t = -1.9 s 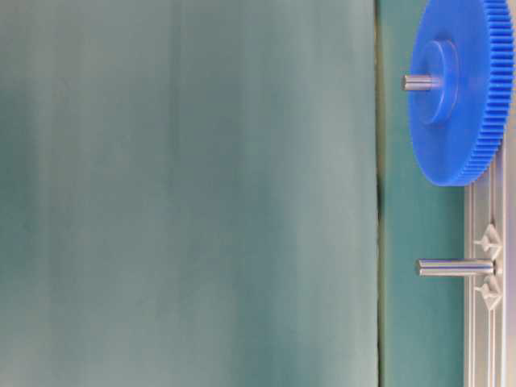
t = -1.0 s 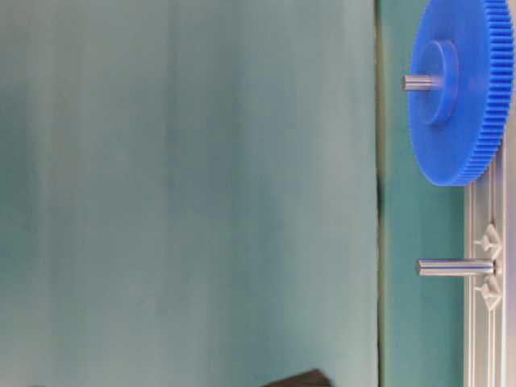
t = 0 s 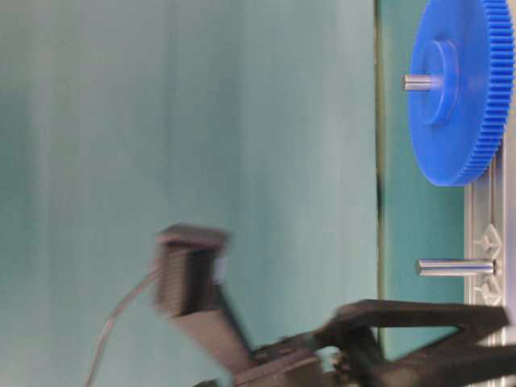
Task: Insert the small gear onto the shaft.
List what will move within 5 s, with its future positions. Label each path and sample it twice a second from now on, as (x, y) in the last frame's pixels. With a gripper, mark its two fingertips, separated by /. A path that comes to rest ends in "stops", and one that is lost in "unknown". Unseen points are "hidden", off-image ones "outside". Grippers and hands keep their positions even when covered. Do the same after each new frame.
small blue gear: hidden hidden hidden hidden hidden hidden hidden (458, 300) (350, 278) (364, 270) (420, 277)
black robot gripper: (506, 318)/(514, 359) outside outside outside outside outside outside (423, 300)/(450, 335) (333, 271)/(343, 290) (348, 265)/(359, 279) (403, 270)/(419, 286)

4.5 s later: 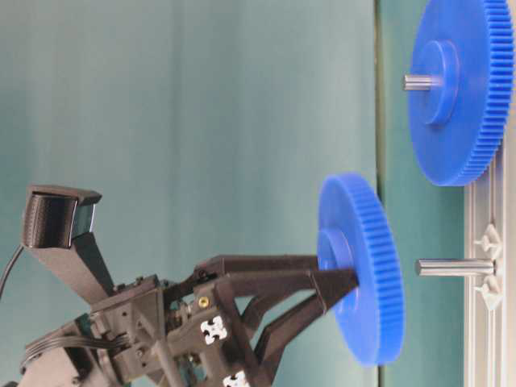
small blue gear: (361, 269) (420, 277) (425, 276) (431, 273) (437, 269) (438, 269) (474, 268) stops
black robot gripper: (345, 264)/(356, 279) (403, 270)/(418, 286) (407, 267)/(422, 283) (413, 264)/(428, 280) (419, 262)/(434, 277) (419, 263)/(435, 278) (382, 279)/(413, 296) (309, 323)/(327, 345) (263, 351)/(273, 375) outside outside

